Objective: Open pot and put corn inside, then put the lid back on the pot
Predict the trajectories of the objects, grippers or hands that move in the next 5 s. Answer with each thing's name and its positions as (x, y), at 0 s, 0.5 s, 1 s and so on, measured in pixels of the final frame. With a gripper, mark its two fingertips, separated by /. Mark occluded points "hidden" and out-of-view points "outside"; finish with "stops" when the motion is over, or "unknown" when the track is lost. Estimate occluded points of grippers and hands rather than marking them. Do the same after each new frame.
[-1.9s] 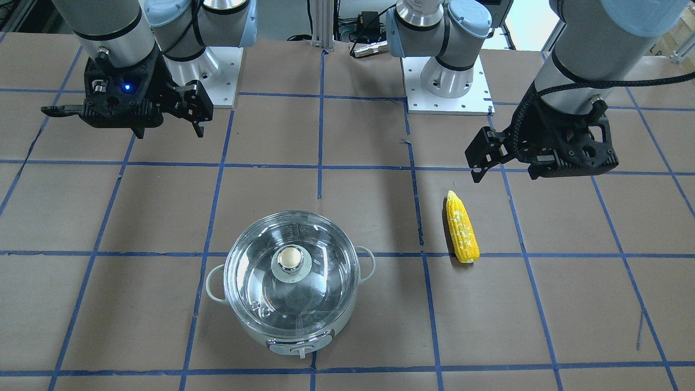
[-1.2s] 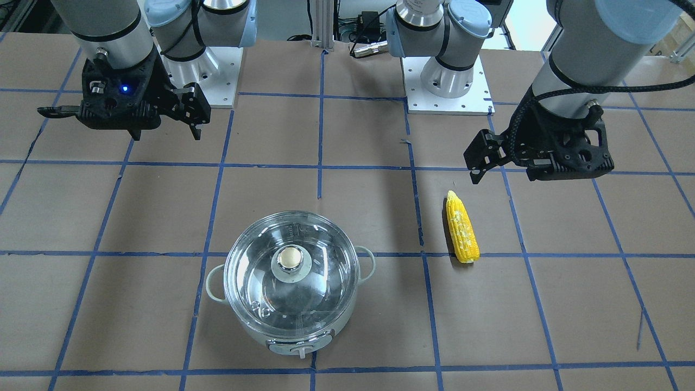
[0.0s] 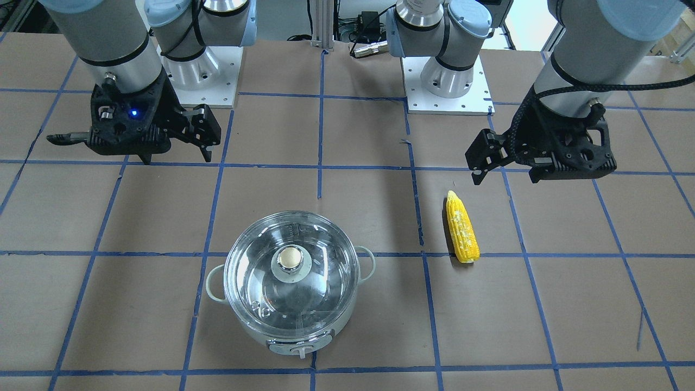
glass pot lid: (291, 269) (291, 269) (291, 269) (291, 269) (291, 269) (291, 269) (291, 269) (291, 269) (289, 271) (269, 271) (202, 260)
robot's right gripper: (210, 161)/(155, 164) (240, 204)/(185, 210) (280, 232)/(228, 237) (296, 235)/(245, 241) (311, 239)/(261, 245) (319, 251)/(270, 257) (318, 255)/(273, 261) (310, 258)/(281, 261) (306, 258)/(280, 262) (290, 257)/(262, 260) (227, 247)/(195, 252)

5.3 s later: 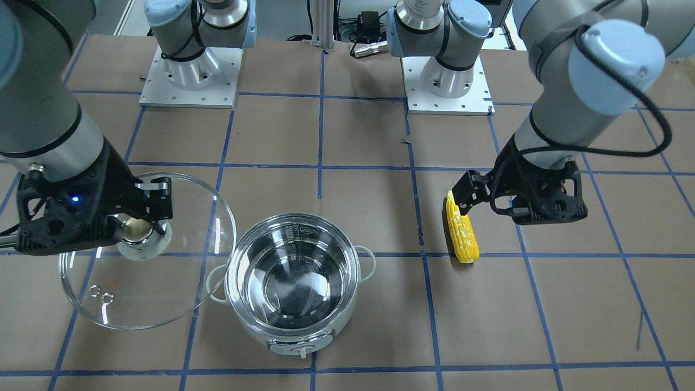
glass pot lid: (148, 251) (149, 217) (150, 183) (156, 158) (163, 150) (165, 145) stops
yellow corn cob: (462, 227) (462, 227) (462, 227) (462, 227) (462, 227) (462, 227) (462, 227) (462, 227) (462, 227) (453, 225) (423, 211)
robot's left gripper: (512, 207)/(464, 210) (493, 246)/(451, 251) (488, 254)/(448, 257) (484, 246)/(445, 248) (487, 238)/(449, 240) (486, 235)/(450, 238) (483, 233)/(447, 236) (482, 236)/(449, 239) (473, 239)/(458, 241) (487, 235)/(476, 237) (462, 210)/(452, 212)
robot's right gripper: (167, 231)/(132, 237) (145, 201)/(111, 206) (157, 162)/(124, 167) (175, 137)/(144, 141) (180, 129)/(151, 133) stops

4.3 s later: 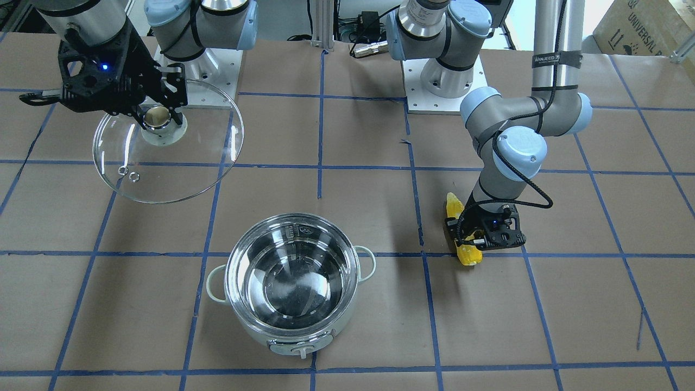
glass pot lid: (168, 141) (168, 141) (168, 141) (168, 141) (168, 141) (168, 142) (172, 146) (189, 162) (207, 178) (227, 197) (253, 223)
yellow corn cob: (463, 229) (433, 216) (402, 202) (363, 214) (318, 238) (312, 246) (308, 254) (309, 263) (309, 273) (309, 279) (309, 279)
robot's left gripper: (480, 241)/(469, 242) (479, 216)/(469, 218) (407, 213)/(396, 216) (347, 222)/(337, 225) (332, 251)/(322, 254) (327, 262)/(317, 266) (332, 264)/(309, 273) (374, 261)/(326, 274) (477, 252)/(429, 257) (524, 194)/(473, 199) (514, 163)/(465, 165)
robot's right gripper: (181, 124)/(152, 128) (182, 124)/(152, 128) (182, 124)/(153, 129) (182, 125)/(153, 129) (181, 125)/(152, 129) (182, 125)/(152, 130) (182, 126)/(152, 130) (181, 126)/(152, 130) (195, 143)/(166, 146) (248, 181)/(220, 183) (271, 205)/(244, 206)

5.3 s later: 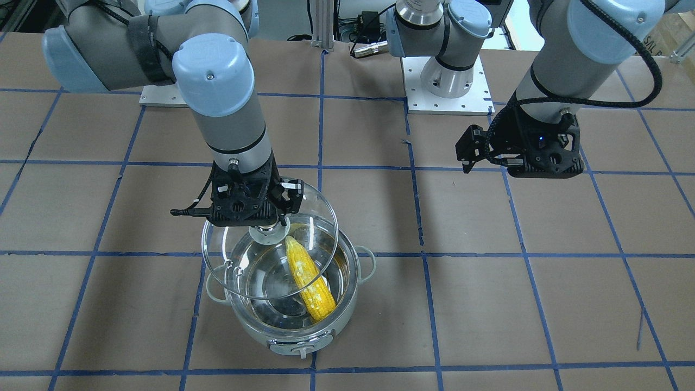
glass pot lid: (270, 240) (273, 249) (276, 259) (279, 267) (283, 268) (288, 269) (291, 269) stops
robot's right gripper: (284, 223)/(258, 224) (287, 242)/(261, 243) (290, 251)/(263, 252) (295, 252)/(268, 252) (304, 253)/(277, 254) (306, 254)/(280, 254) (309, 255)/(283, 255) (310, 257)/(284, 257) (310, 266)/(284, 266) (314, 264)/(277, 264) (311, 264)/(260, 264)

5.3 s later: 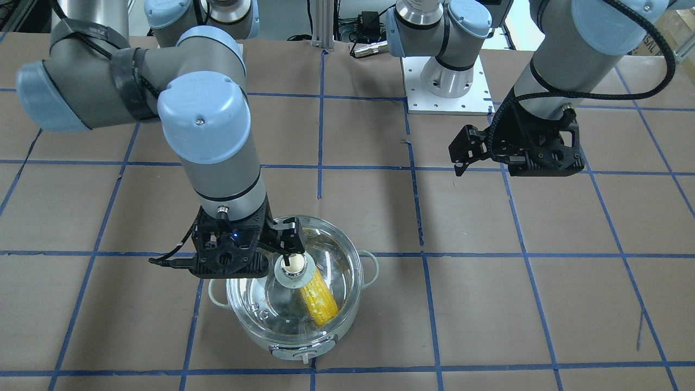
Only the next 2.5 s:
robot's right gripper: (288, 262)/(234, 263) (253, 244)/(195, 249) (215, 211)/(155, 218) (211, 169)/(155, 174) (206, 149)/(151, 151) (204, 146)/(149, 147)

